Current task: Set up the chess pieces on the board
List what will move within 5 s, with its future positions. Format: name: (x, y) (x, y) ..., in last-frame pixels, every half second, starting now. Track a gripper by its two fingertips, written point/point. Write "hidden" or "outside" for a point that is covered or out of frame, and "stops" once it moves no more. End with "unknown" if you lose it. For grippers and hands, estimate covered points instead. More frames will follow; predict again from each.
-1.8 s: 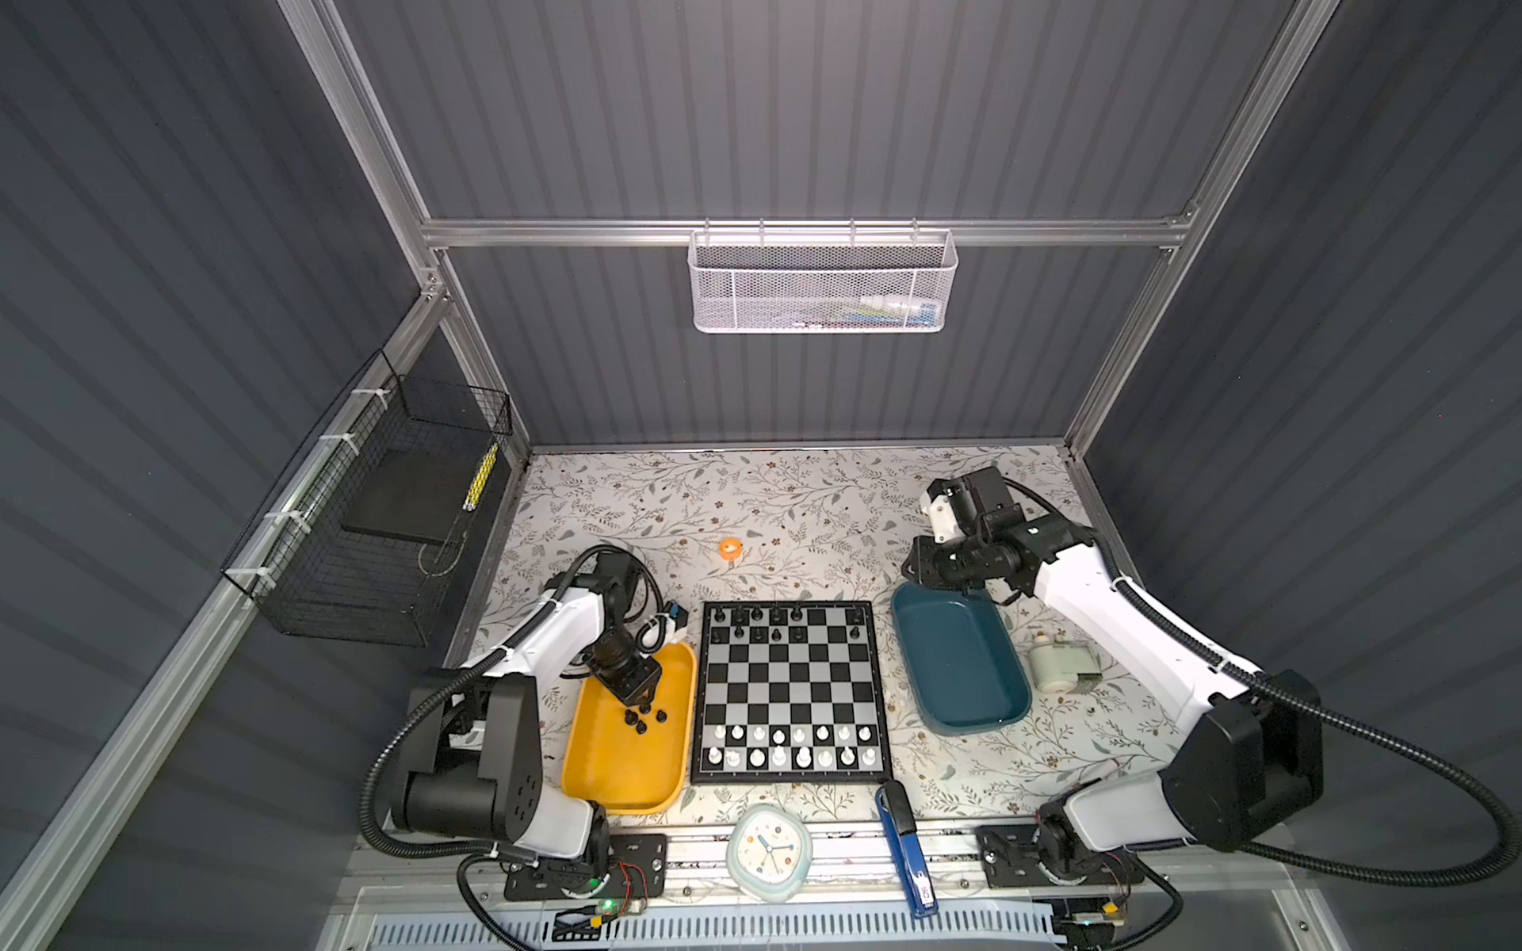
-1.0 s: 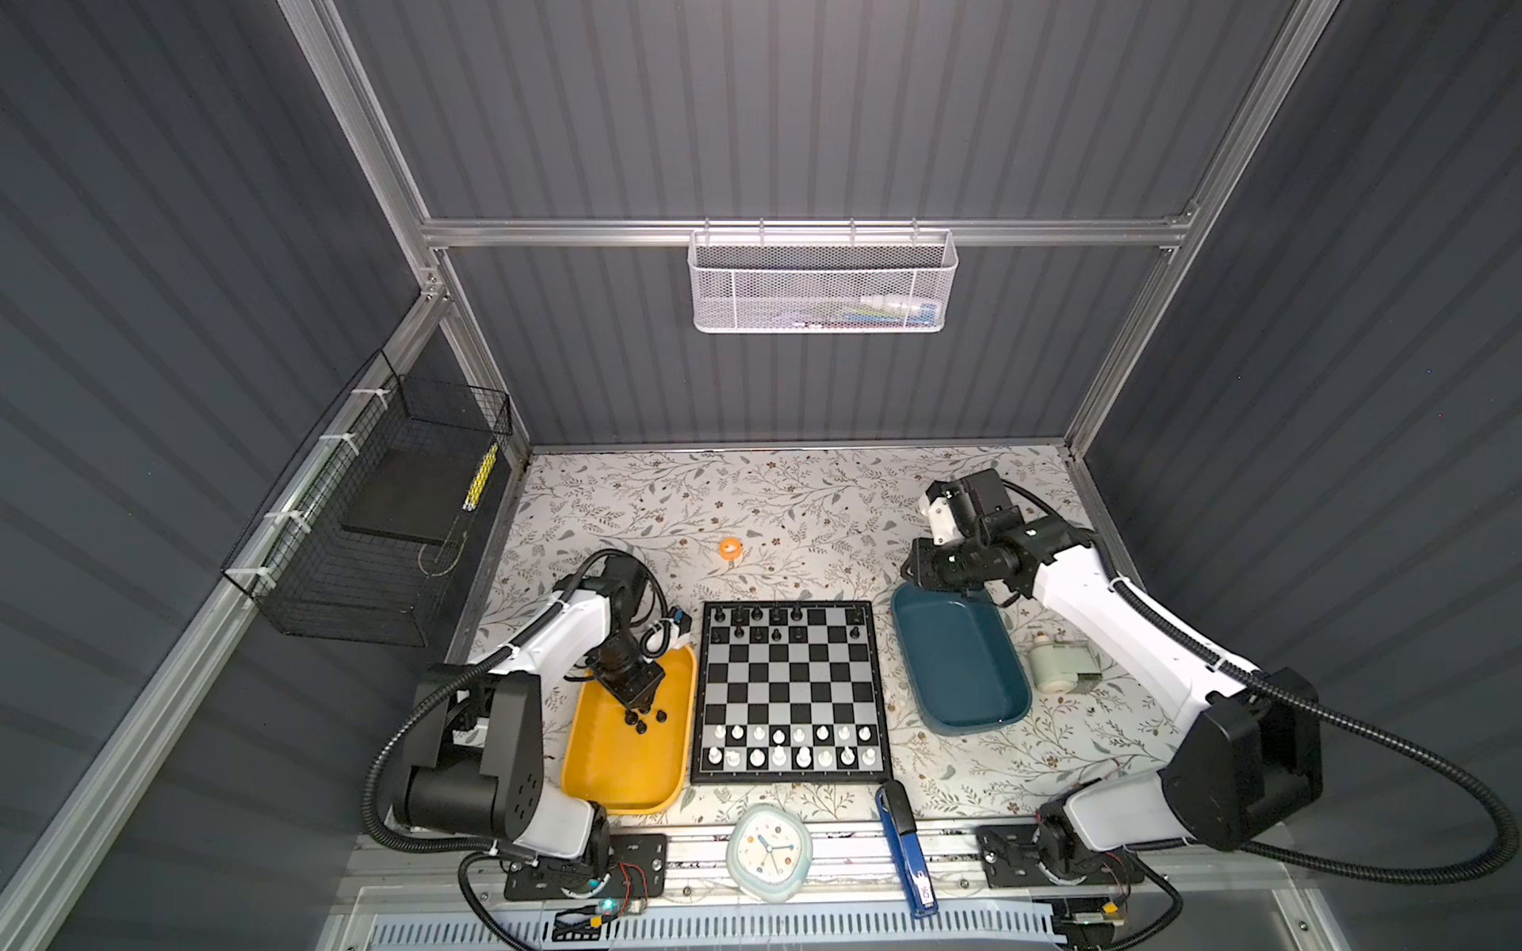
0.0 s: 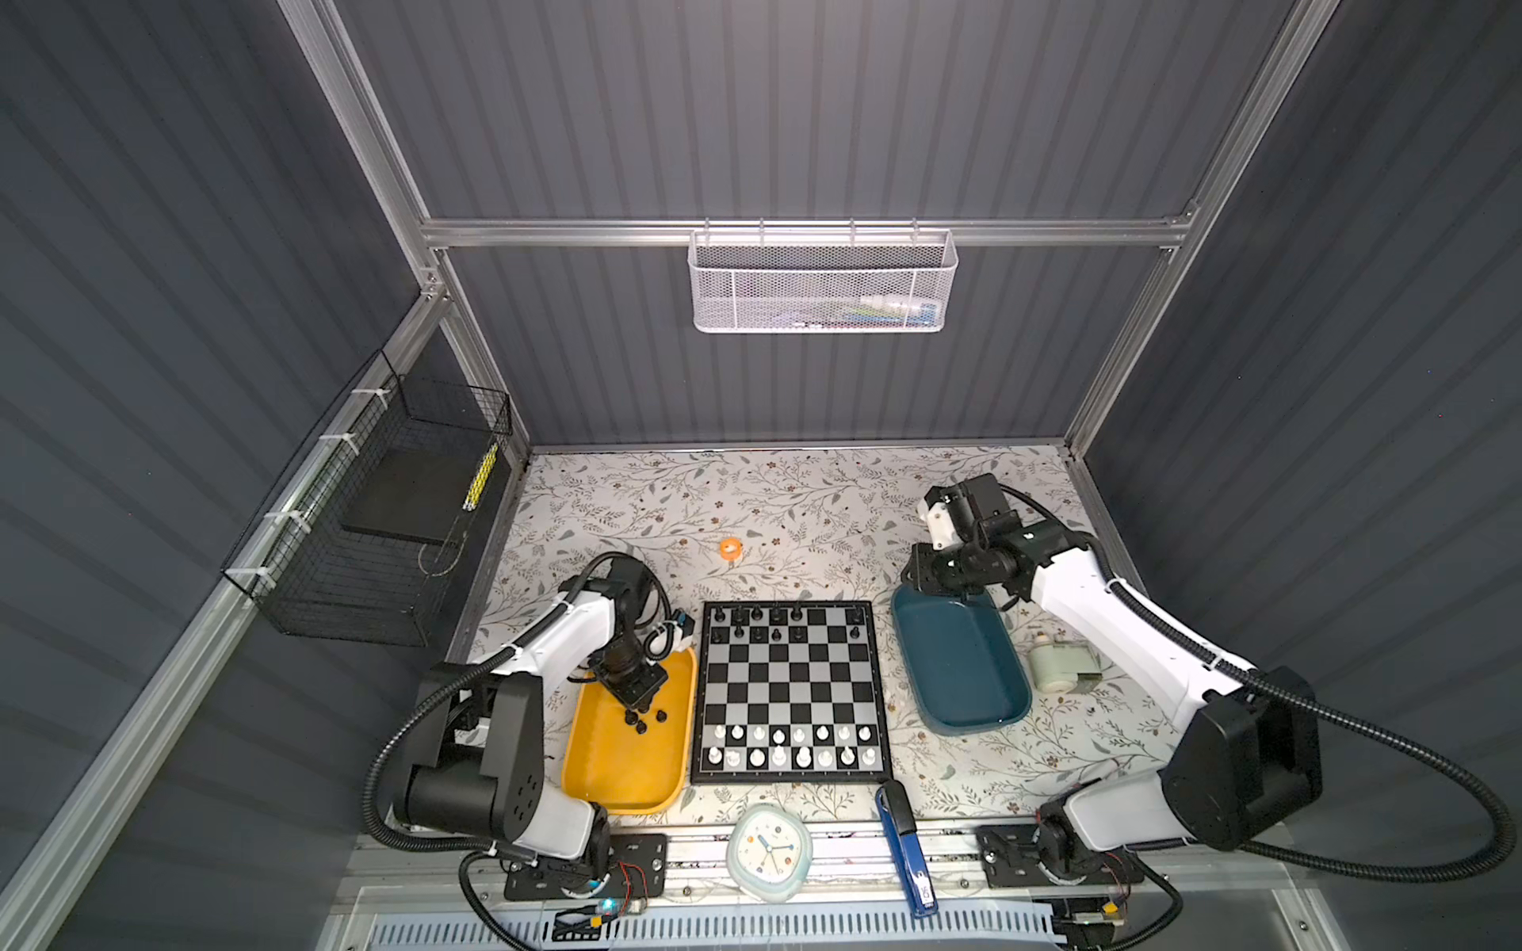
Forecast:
black chess piece: (644, 704) (644, 704) (641, 689) (642, 654) (674, 616) (748, 594) (802, 587) (826, 604) (833, 610) stops
robot's left gripper: (639, 698)/(646, 705) (641, 700)/(643, 703) (643, 686)/(644, 688) (641, 649)/(643, 651) (660, 597)/(662, 600) (740, 564)/(741, 566) (814, 586)/(815, 588) (832, 604)/(832, 607) stops
robot's right gripper: (901, 577)/(915, 577) (901, 577)/(915, 577) (901, 577)/(915, 577) (901, 577)/(915, 577) (902, 577)/(915, 578) (909, 585)/(922, 586) (950, 586)/(965, 588) (956, 600)/(971, 601) stops

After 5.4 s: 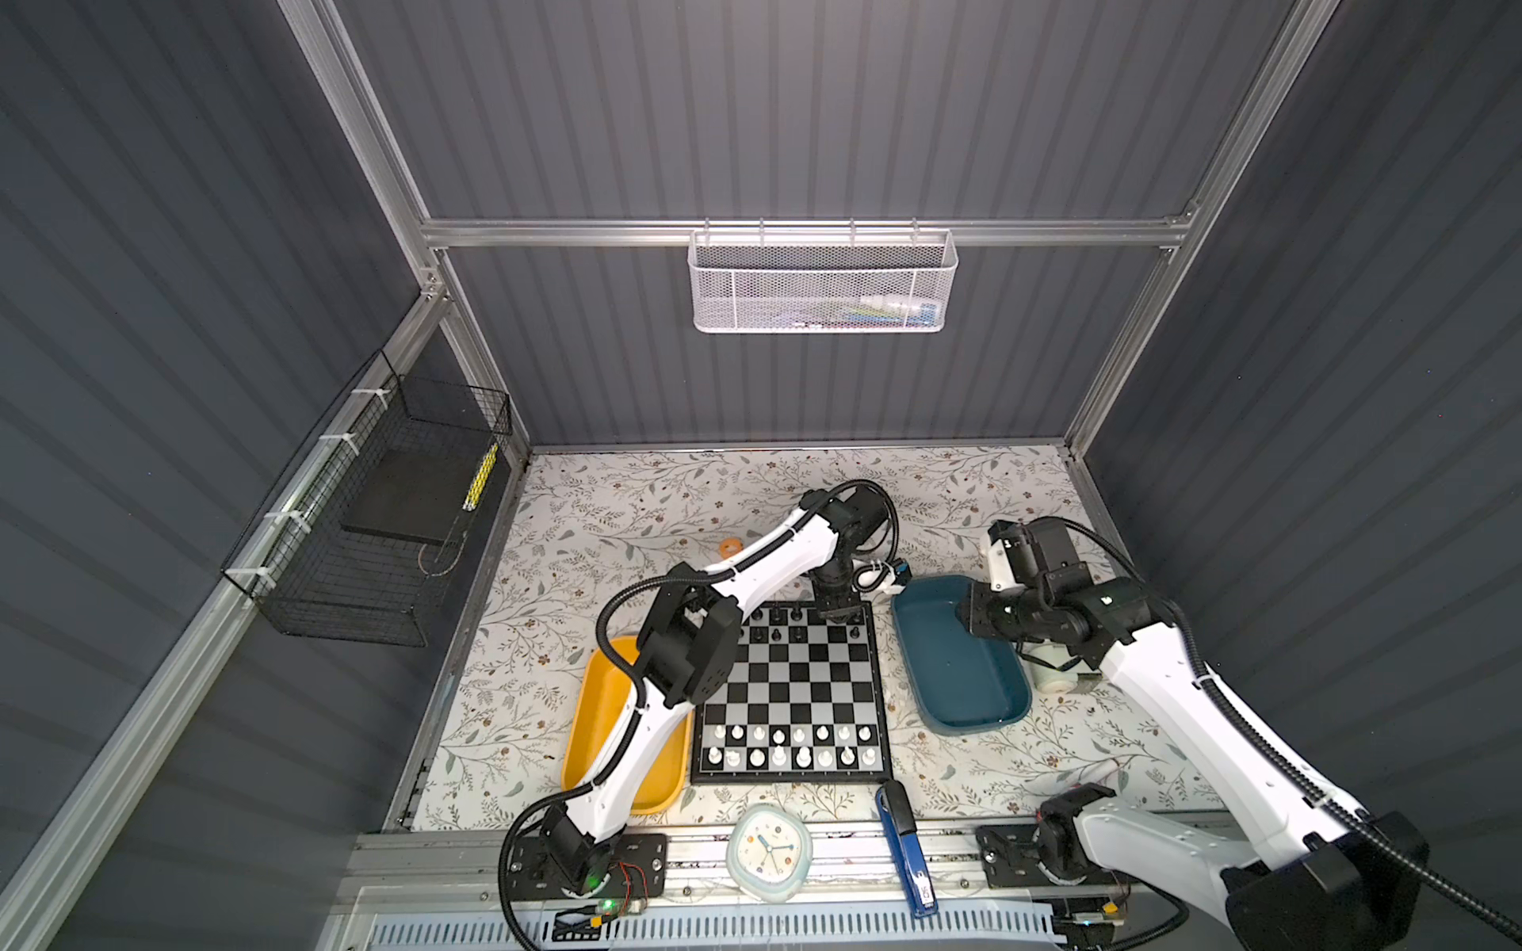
robot's left gripper: (837, 602)/(841, 620) (838, 573)/(843, 599) (745, 569)/(755, 596) (642, 661)/(656, 685) (617, 692)/(630, 710) (620, 705)/(630, 717) stops

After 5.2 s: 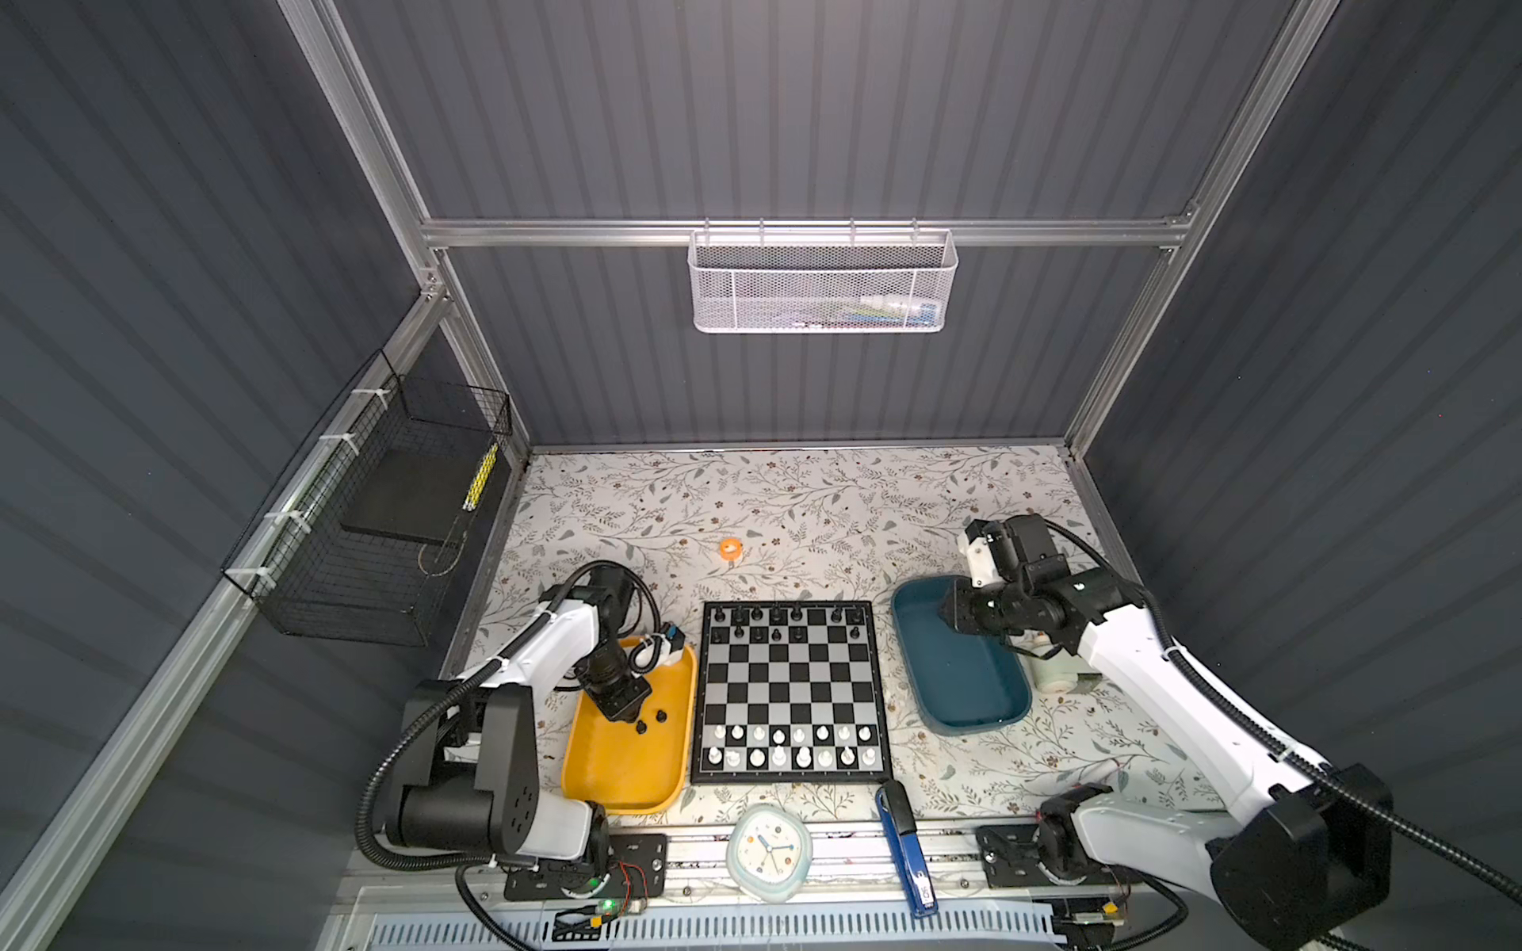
black chess piece: (630, 716) (630, 716) (629, 704) (635, 660) (671, 615) (731, 603) (792, 590) (819, 593) (822, 604) stops
robot's left gripper: (625, 710)/(632, 719) (624, 711)/(629, 717) (624, 710)/(627, 713) (624, 653)/(627, 657) (674, 578)/(676, 582) (778, 550)/(779, 554) (812, 575)/(813, 579) (817, 589)/(818, 593) (817, 598)/(818, 602) stops

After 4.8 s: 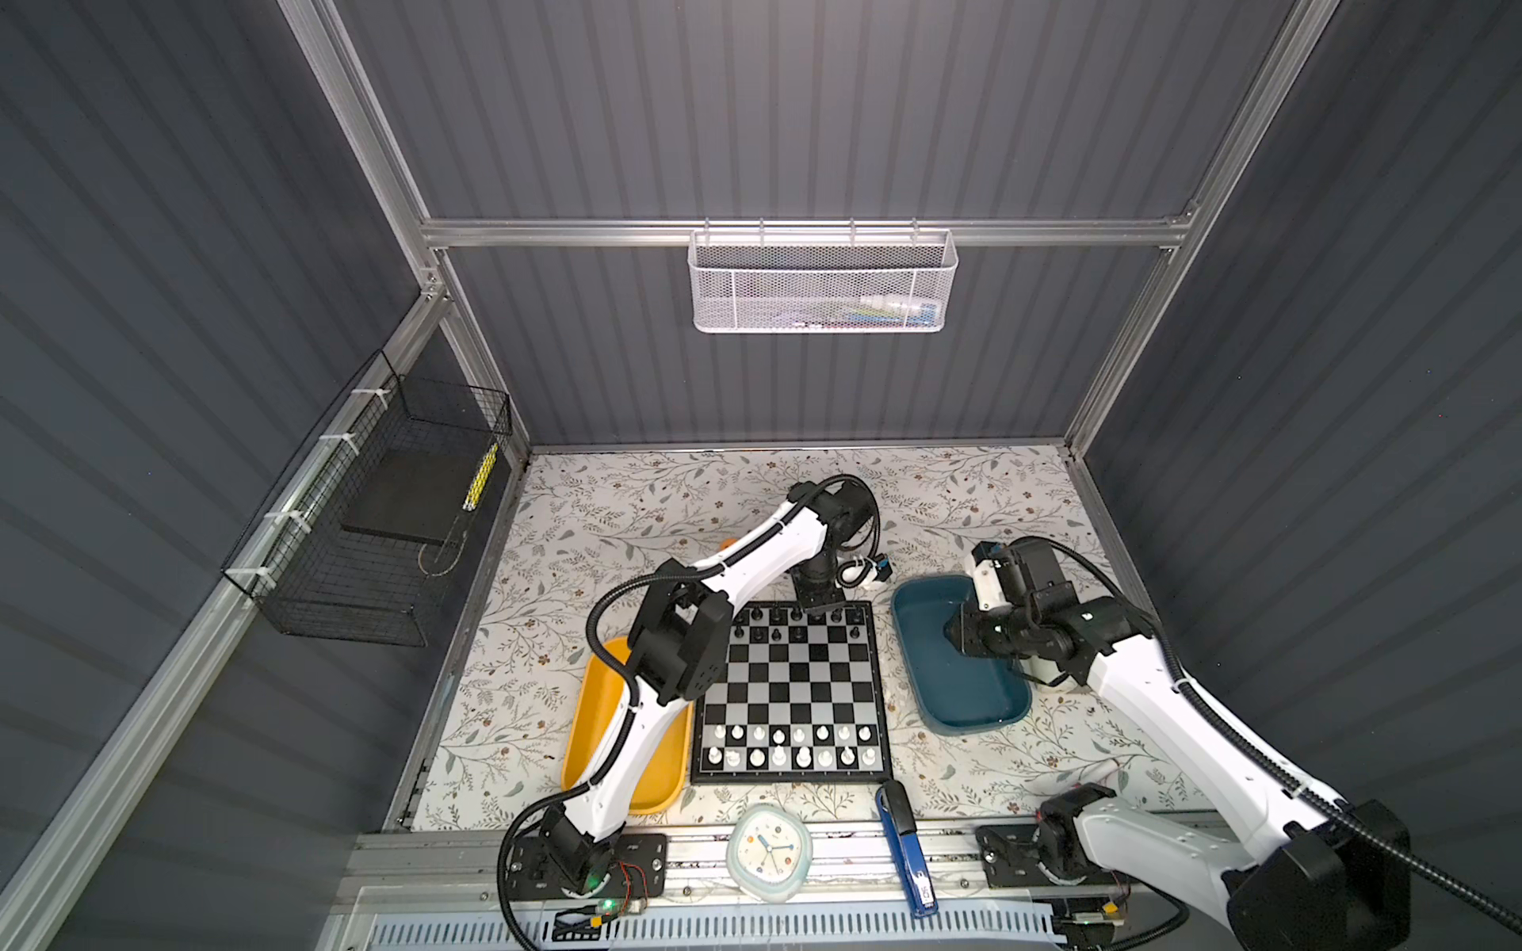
robot's left gripper: (816, 607)/(817, 611) (815, 608)/(817, 613) (814, 604)/(818, 619) (817, 593)/(822, 613) (815, 574)/(821, 596) (697, 597)/(707, 618) (644, 690)/(655, 708) (654, 690)/(664, 707) (657, 704)/(666, 718) stops

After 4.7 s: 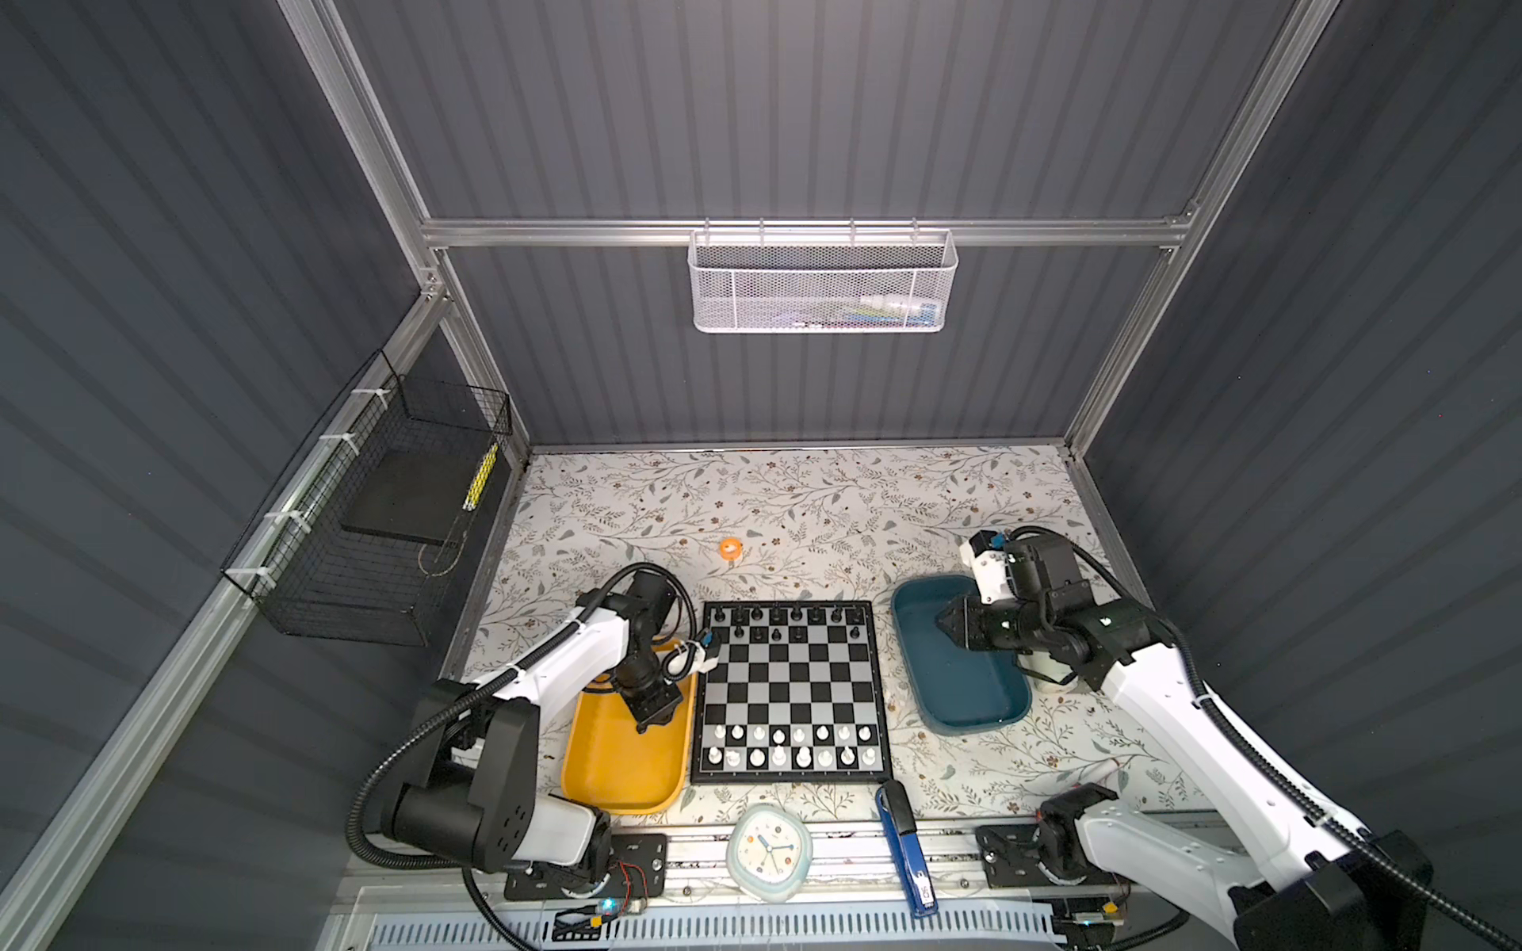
black chess pawn: (661, 716) (661, 716) (661, 716) (659, 694) (674, 663) (695, 628) (730, 614) (779, 616) (826, 619) (835, 626) (837, 631)
robot's left gripper: (659, 710)/(666, 721) (659, 711)/(665, 720) (660, 713)/(662, 716) (656, 697)/(658, 700) (658, 647)/(659, 650) (674, 615)/(676, 618) (747, 581)/(748, 584) (805, 605)/(806, 608) (829, 617)/(830, 619) (835, 621)/(836, 624) (837, 626)/(838, 629)

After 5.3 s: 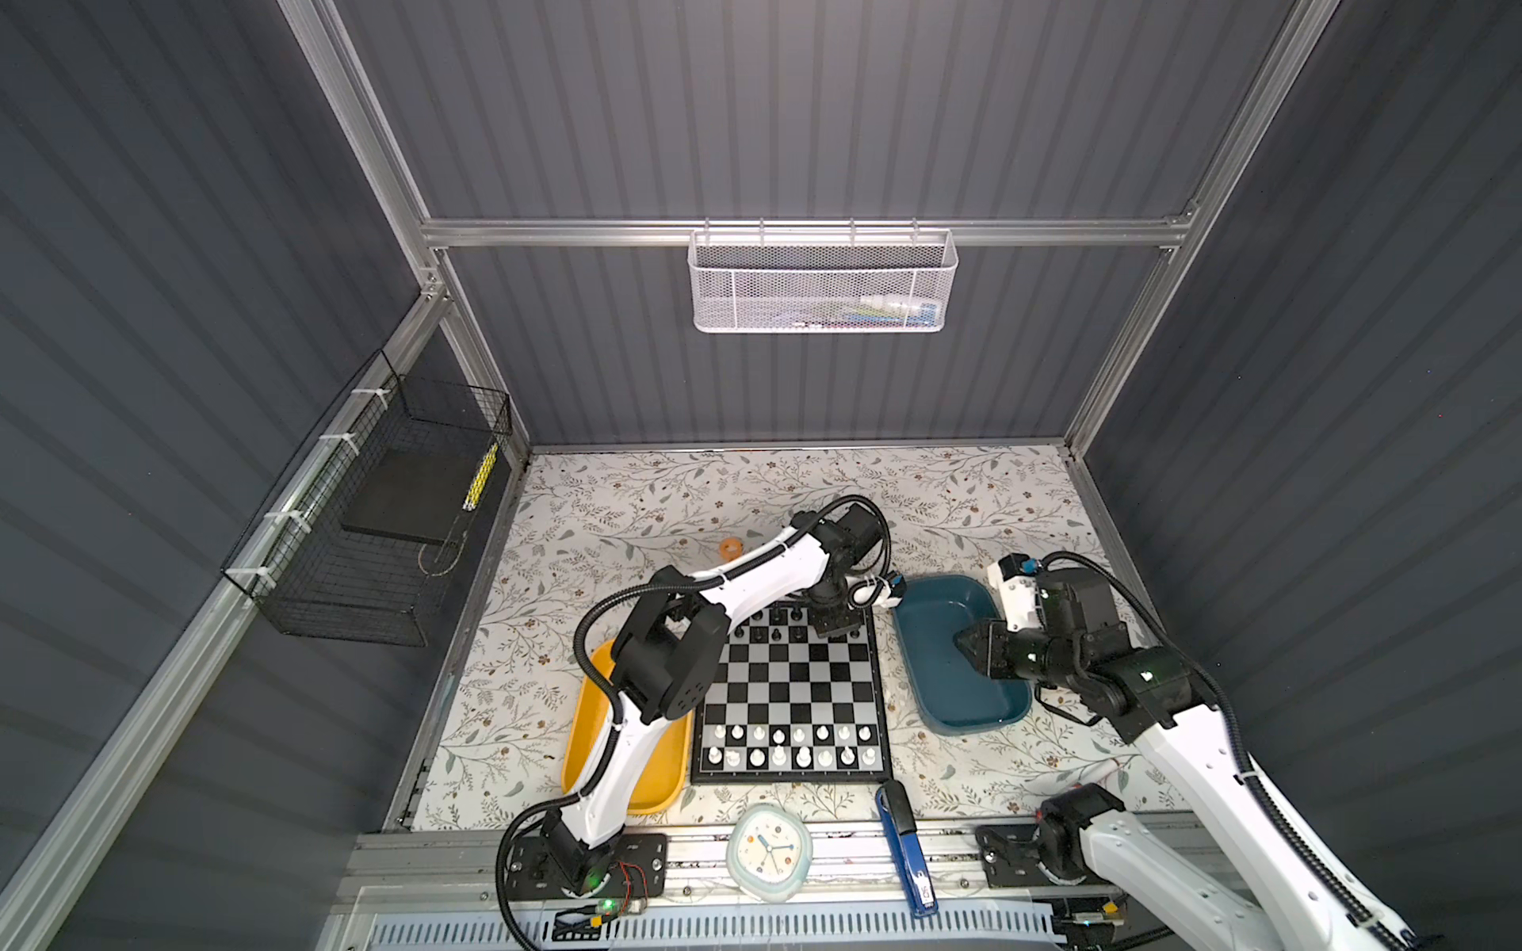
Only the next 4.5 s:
robot's left gripper: (837, 628)/(838, 630) (837, 625)/(839, 632) (839, 622)/(843, 634) (837, 619)/(841, 633) (820, 613)/(824, 628) (685, 606)/(699, 630) (617, 699)/(631, 718) (629, 711)/(642, 726) stops
robot's right gripper: (954, 638)/(970, 639) (954, 638)/(970, 639) (954, 639)/(970, 640) (954, 639)/(970, 640) (953, 639)/(969, 640) (935, 629)/(950, 630) (925, 621)/(939, 622) stops

